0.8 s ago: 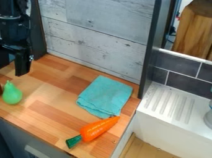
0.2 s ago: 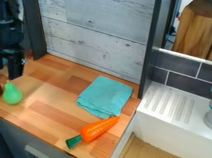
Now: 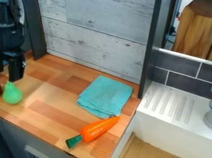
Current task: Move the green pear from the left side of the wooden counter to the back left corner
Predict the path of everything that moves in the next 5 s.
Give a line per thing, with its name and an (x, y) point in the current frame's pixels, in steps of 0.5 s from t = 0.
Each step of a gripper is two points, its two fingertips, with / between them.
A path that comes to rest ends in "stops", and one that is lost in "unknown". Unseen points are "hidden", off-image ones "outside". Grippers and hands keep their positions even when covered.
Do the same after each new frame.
green pear: (12, 94) (12, 94) (17, 96) (22, 97) (17, 85) (10, 69) (8, 64) (12, 69) (15, 70) (18, 72) (18, 72)
black robot gripper: (16, 80)/(0, 72) (19, 88)/(2, 81) (23, 92)/(9, 87) (26, 94)/(15, 90) (21, 81)/(10, 78) (13, 64)/(4, 61) (11, 58)/(1, 55) (16, 62)/(3, 59) (21, 61)/(6, 58) (25, 57)/(7, 53) (21, 45)/(2, 41)

